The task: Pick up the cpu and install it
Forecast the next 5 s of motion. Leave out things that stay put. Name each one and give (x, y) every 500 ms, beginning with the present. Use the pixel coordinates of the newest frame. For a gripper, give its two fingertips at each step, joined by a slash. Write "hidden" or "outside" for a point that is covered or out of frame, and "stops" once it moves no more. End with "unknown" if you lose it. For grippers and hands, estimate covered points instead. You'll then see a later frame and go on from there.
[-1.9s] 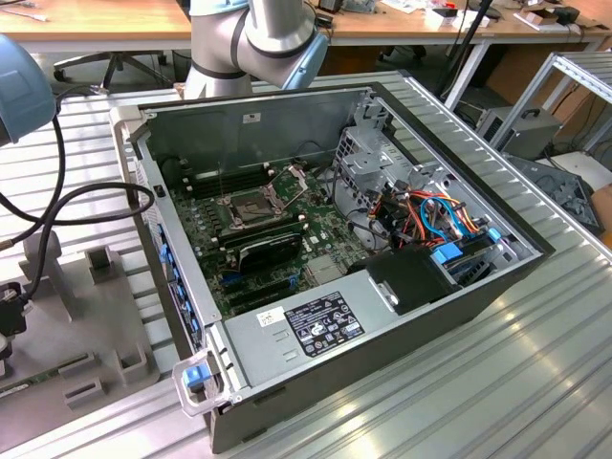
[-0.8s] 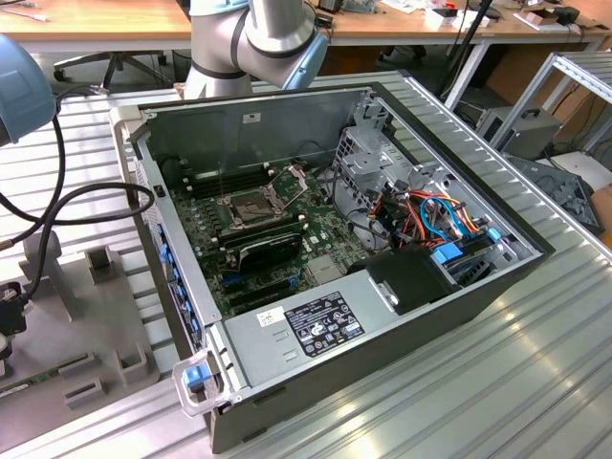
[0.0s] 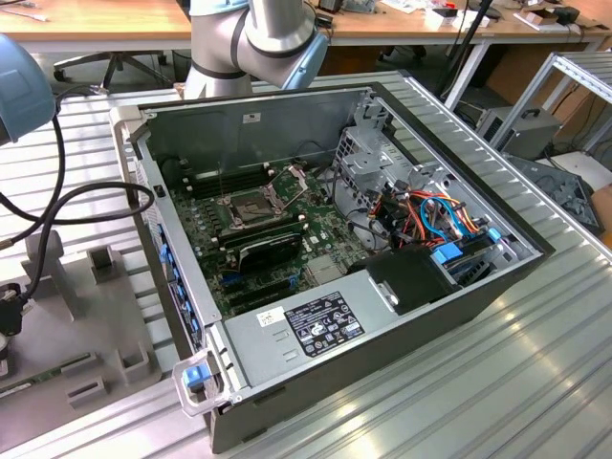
gripper: (7, 348)/outside (8, 348)/outside (8, 348)/outside (8, 348)/outside (8, 348)/outside (6, 346)/outside (4, 345)/outside (2, 343)/outside outside outside outside

